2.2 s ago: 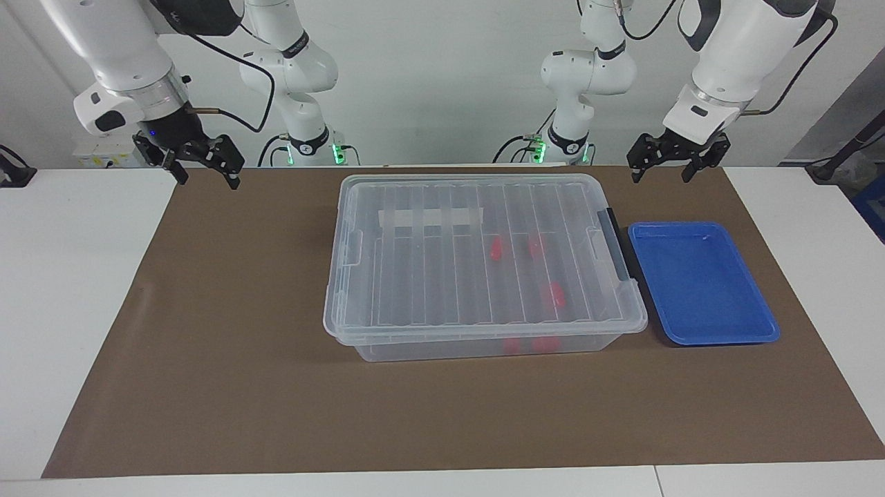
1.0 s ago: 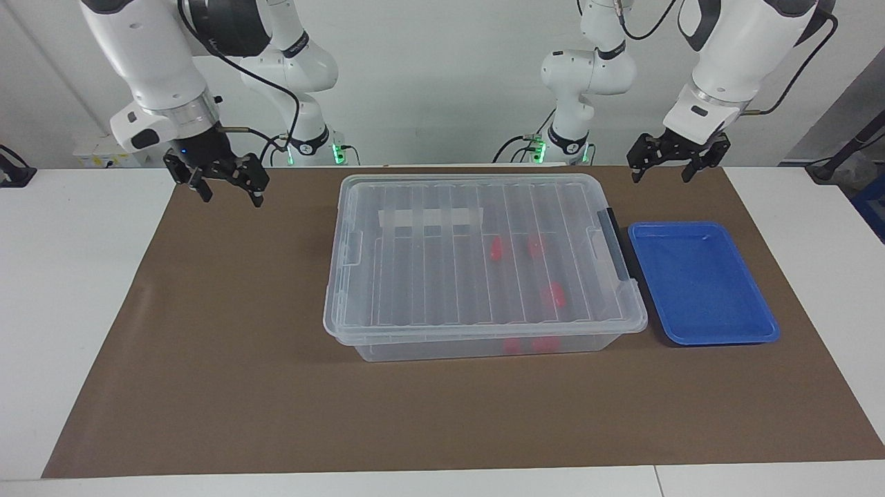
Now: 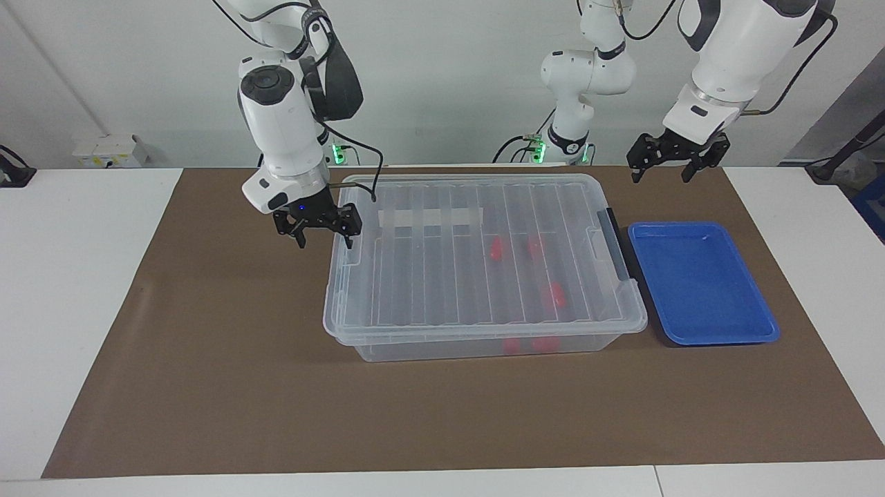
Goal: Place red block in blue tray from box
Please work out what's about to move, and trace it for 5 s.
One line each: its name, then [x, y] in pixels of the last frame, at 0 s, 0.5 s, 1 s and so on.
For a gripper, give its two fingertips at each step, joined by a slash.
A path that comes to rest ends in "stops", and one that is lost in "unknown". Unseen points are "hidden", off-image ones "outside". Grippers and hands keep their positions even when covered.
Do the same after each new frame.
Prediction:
clear plastic box lid: [474, 250] [474, 250] [472, 250] [448, 250] [422, 251] [395, 251] [380, 251] [369, 251] stops
robot's left gripper: [638, 179]/[685, 178] [638, 179]/[685, 178] [638, 179]/[685, 178] [638, 179]/[685, 178] [638, 179]/[685, 178] [639, 179]/[685, 178] [639, 179]/[685, 178] [635, 181]/[681, 178] [589, 220]/[628, 211] [552, 258]/[588, 248] [547, 277]/[580, 267]
robot's right gripper: [304, 245]/[348, 245] [307, 249]/[349, 250] [296, 252]/[338, 253] [271, 256]/[312, 258] [244, 258]/[285, 261] [215, 258]/[256, 261] [192, 258]/[234, 260] [189, 258]/[231, 259] [190, 258]/[232, 259] [195, 230]/[240, 232] [213, 196]/[259, 201]

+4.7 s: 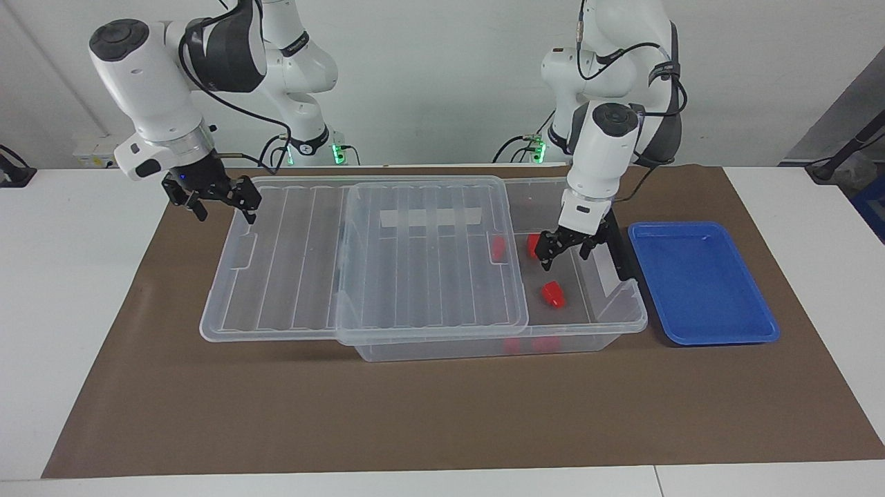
red block: [553, 294] [553, 294] [553, 294] [553, 294] [555, 294] [569, 279] [590, 249] [685, 233] [720, 250] [706, 266] [683, 272]
robot's left gripper: [548, 268]/[582, 258] [543, 287]/[576, 277] [534, 292]/[566, 282] [535, 295]/[562, 287] [544, 295]/[556, 292] [558, 278]/[571, 273] [578, 243]/[593, 239] [676, 226]/[692, 224] [720, 239]/[736, 239] [695, 263]/[710, 262] [673, 268]/[686, 267]
robot's right gripper: [206, 217]/[251, 220] [205, 182]/[253, 187] [206, 177]/[256, 182] [211, 180]/[260, 186] [213, 178]/[262, 184] [211, 178]/[260, 184] stops

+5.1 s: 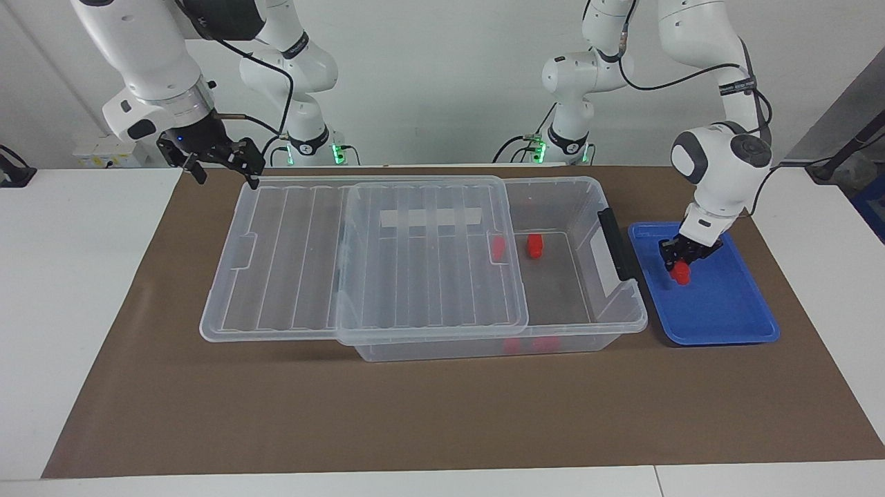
clear plastic box lid: [369, 251] [369, 251] [369, 251] [369, 251] [369, 251] [376, 251] [407, 251] [439, 250] [461, 250] [468, 250] [473, 250]
robot's left gripper: [671, 269]/[684, 267] [667, 273]/[680, 272] [665, 276]/[678, 275] [665, 279]/[677, 278] [657, 278]/[687, 276] [655, 277]/[690, 275] [666, 270]/[702, 269] [666, 250]/[706, 250] [667, 223]/[710, 225] [645, 201]/[690, 201] [615, 190]/[659, 190]
robot's right gripper: [205, 180]/[254, 185] [205, 180]/[254, 185] [199, 194]/[245, 199] [204, 237]/[211, 238] [202, 266]/[202, 266] [220, 271]/[221, 271] [257, 270]/[257, 270] [291, 266]/[292, 266] [315, 261]/[315, 261] [324, 259]/[324, 259] [328, 258]/[328, 258]

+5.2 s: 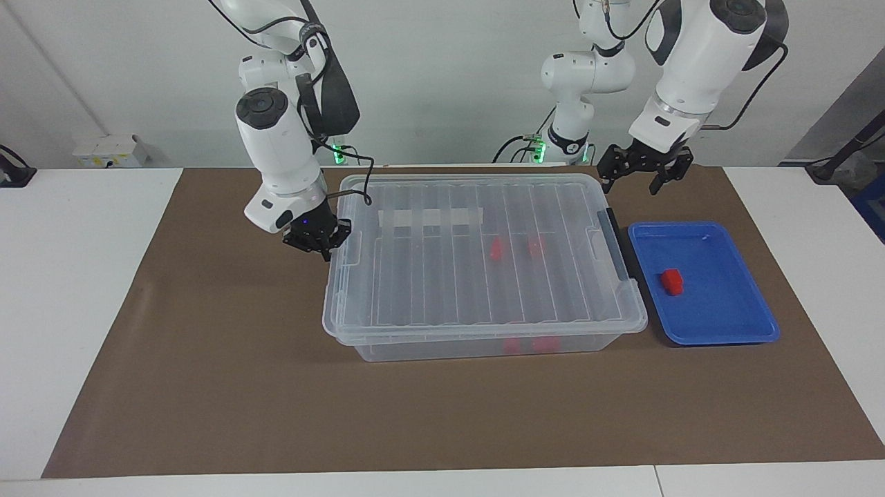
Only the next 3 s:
robot's right gripper: [328, 258]/[329, 258] [299, 258]/[299, 258] [233, 230]/[266, 231] [162, 189]/[212, 195] [174, 177]/[224, 182] [191, 179]/[241, 183] [195, 179]/[245, 182]

